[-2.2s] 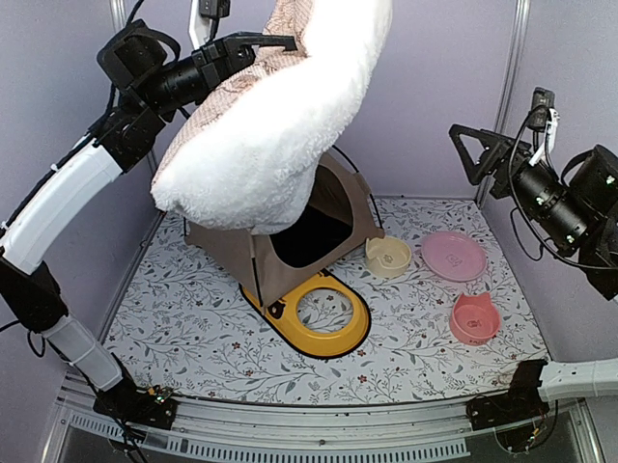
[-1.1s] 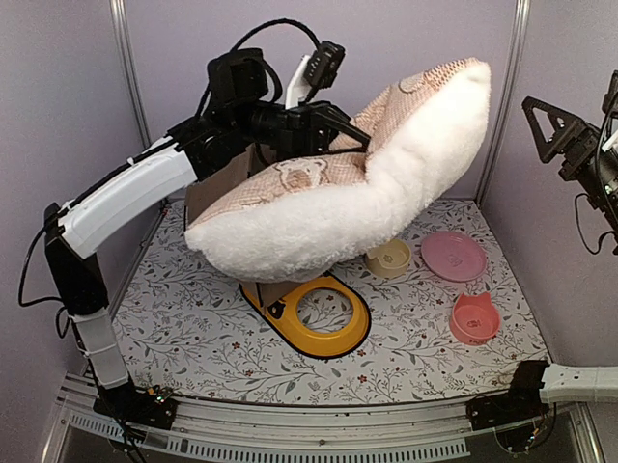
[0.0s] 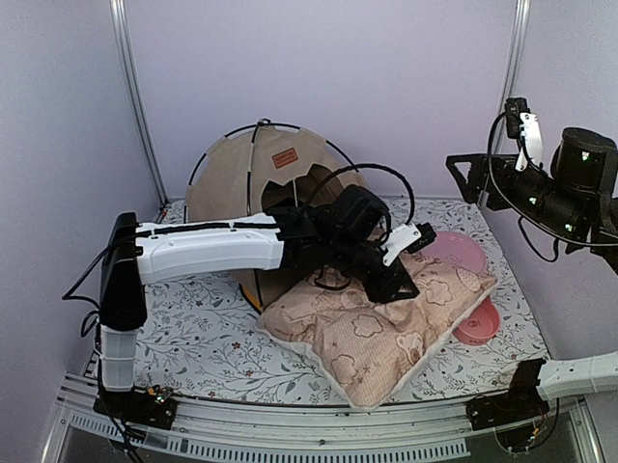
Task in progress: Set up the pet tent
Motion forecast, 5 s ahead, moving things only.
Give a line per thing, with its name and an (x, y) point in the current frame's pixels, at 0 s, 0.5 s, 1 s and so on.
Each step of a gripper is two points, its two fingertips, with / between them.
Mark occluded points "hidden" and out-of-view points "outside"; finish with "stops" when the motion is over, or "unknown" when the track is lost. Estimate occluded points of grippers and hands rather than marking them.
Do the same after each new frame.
pink patterned cushion with white fleece: (375, 320) (377, 328) (378, 335) (374, 336) (371, 335) (366, 334) (353, 306) (341, 278) (331, 254) (334, 264) (335, 274)
tan fabric pet tent: (279, 210) (279, 210) (279, 210) (279, 210) (279, 210) (278, 210) (289, 211) (300, 212) (310, 214) (319, 224) (321, 229)
robot's left gripper: (409, 282)/(415, 293) (343, 223)/(359, 233) (251, 222)/(275, 220) (235, 233)/(259, 228) (240, 239)/(265, 235) (251, 239)/(257, 238) (244, 233)/(245, 233) (250, 231)/(251, 231) (263, 239)/(264, 239) (273, 252)/(273, 253) (274, 256)/(274, 257)
robot's right gripper: (447, 160)/(486, 160) (403, 204)/(441, 193) (349, 310)/(380, 287) (312, 344)/(346, 316) (301, 346)/(335, 319) (311, 335)/(318, 329) (317, 284)/(318, 283) (306, 216)/(307, 216) (325, 191)/(325, 191) (329, 225)/(330, 225) (330, 228)/(332, 228)

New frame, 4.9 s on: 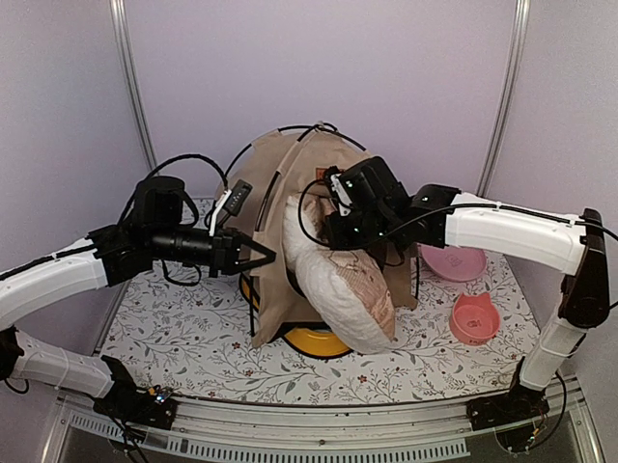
pink patterned cushion with white fleece: (336, 273) (328, 279) (321, 284) (319, 283) (318, 283) (322, 280) (335, 272) (344, 267) (344, 267) (341, 265) (339, 263)
robot's left gripper: (274, 256)/(274, 256) (274, 256)/(274, 256) (266, 251)/(266, 251) (264, 252)/(265, 252) (267, 254)/(268, 254) (276, 260)/(276, 260) (292, 271)/(293, 271) (294, 276)/(294, 276) (295, 274)/(296, 274) (292, 266)/(292, 266) (291, 264)/(292, 264)
robot's right gripper: (330, 230)/(331, 229) (287, 245)/(302, 239) (275, 232)/(314, 219) (338, 247)/(375, 241) (360, 287)/(390, 292) (360, 263)/(360, 263) (368, 223)/(368, 223) (369, 227)/(370, 227) (345, 223)/(361, 220) (352, 217)/(391, 212) (354, 252)/(393, 242)

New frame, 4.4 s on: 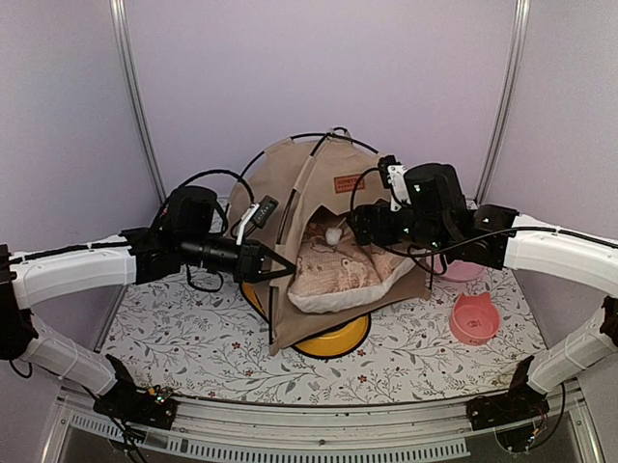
pink patterned cushion with white fleece: (342, 265) (339, 263) (337, 261) (334, 252) (335, 249) (330, 245) (332, 245) (332, 245) (327, 243) (321, 240) (322, 241)
tan fabric pet tent: (321, 235) (321, 235) (321, 235) (322, 234) (323, 232) (322, 225) (322, 225) (322, 225) (323, 225) (312, 222) (309, 219)
robot's left gripper: (292, 268)/(293, 268) (291, 264)/(292, 264) (292, 266)/(292, 266) (298, 269)/(298, 269) (294, 259)/(294, 259) (281, 247)/(281, 247) (281, 247)/(281, 247) (281, 247)/(281, 247) (283, 248)/(283, 248) (277, 243)/(277, 244) (273, 241)/(273, 241)
robot's right gripper: (348, 218)/(385, 213) (358, 236)/(397, 227) (344, 283)/(376, 275) (341, 254)/(354, 253) (321, 274)/(332, 272) (321, 246)/(351, 240) (373, 242)/(409, 238) (378, 256)/(402, 255) (365, 238)/(374, 238) (364, 240)/(387, 239) (345, 220)/(383, 217)

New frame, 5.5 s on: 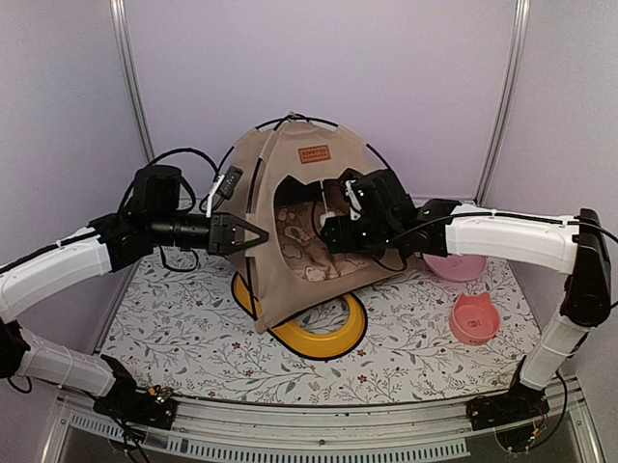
pink patterned cushion with white fleece: (315, 239) (292, 231) (250, 211) (228, 211) (211, 214) (215, 220) (230, 228) (223, 231) stops
tan fabric pet tent: (306, 217) (298, 210) (248, 191) (227, 196) (210, 201) (210, 205) (221, 208) (216, 217) (214, 223) stops
yellow double bowl holder: (299, 305) (299, 305) (299, 305) (299, 305) (299, 305) (310, 310) (328, 319) stops
robot's left gripper: (266, 236)/(266, 236) (238, 219)/(238, 219) (185, 191)/(186, 191) (153, 190)/(154, 189) (143, 212)/(144, 211) (155, 214)/(156, 214) (198, 224)/(199, 224) (175, 248)/(189, 245) (169, 215)/(188, 213) (274, 264)/(291, 272) (319, 284)/(324, 287)
robot's right gripper: (323, 233)/(353, 229) (308, 247)/(337, 241) (290, 214)/(321, 206) (301, 244)/(333, 234) (324, 289)/(356, 280) (350, 317)/(385, 309) (389, 315)/(426, 315) (377, 291)/(413, 292) (376, 273)/(410, 277) (370, 299)/(400, 302) (364, 320)/(369, 320)

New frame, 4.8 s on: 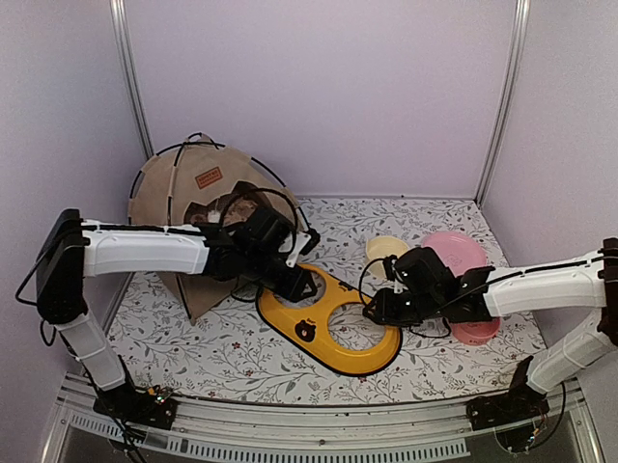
yellow double bowl holder: (328, 319) (332, 326) (336, 331) (339, 334) (342, 333) (345, 331) (347, 329) (352, 326) (357, 325) stops
robot's left gripper: (305, 288)/(316, 293) (314, 302)/(314, 302) (321, 329)/(321, 329) (324, 345)/(324, 345) (316, 324)/(316, 324) (323, 322)/(323, 322) (332, 313)/(332, 313) (337, 309)/(337, 309) (344, 304)/(344, 305) (337, 294)/(343, 298) (301, 261)/(333, 276)
robot's right gripper: (365, 311)/(375, 313) (359, 323)/(362, 324) (363, 313)/(366, 313) (366, 306)/(371, 306) (377, 312)/(383, 313) (385, 318)/(390, 319) (390, 321)/(396, 322) (390, 323)/(396, 324) (388, 327)/(394, 328) (382, 283)/(406, 288) (369, 251)/(403, 250)

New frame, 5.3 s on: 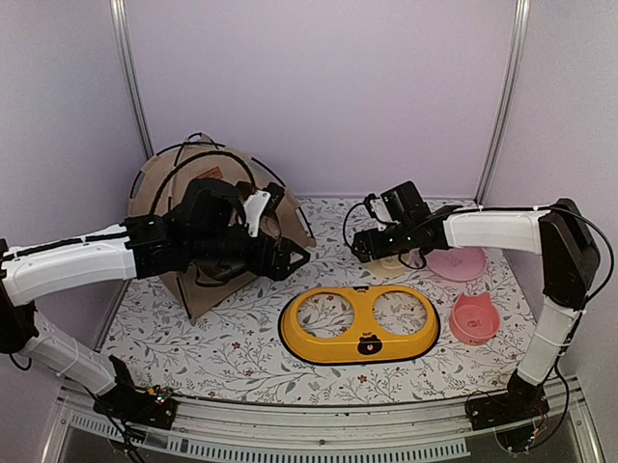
cream pet bowl: (388, 257) (388, 257) (394, 261) (395, 248) (400, 257) (402, 279) (403, 295) (405, 312) stops
robot's left gripper: (276, 244)/(308, 257) (262, 244)/(295, 256) (264, 246)/(296, 258) (265, 245)/(297, 256) (266, 243)/(299, 254) (270, 244)/(302, 255) (274, 246)/(305, 257) (276, 248)/(308, 259) (278, 250)/(309, 261) (281, 253)/(311, 265) (281, 254)/(312, 265)
robot's right gripper: (354, 249)/(383, 242) (362, 262)/(381, 256) (372, 262)/(374, 261) (371, 247)/(373, 246) (376, 235)/(378, 235) (378, 291)/(381, 290) (375, 307)/(378, 306) (370, 307)/(383, 305) (371, 300)/(384, 298) (376, 307)/(380, 306) (375, 307)/(378, 306)

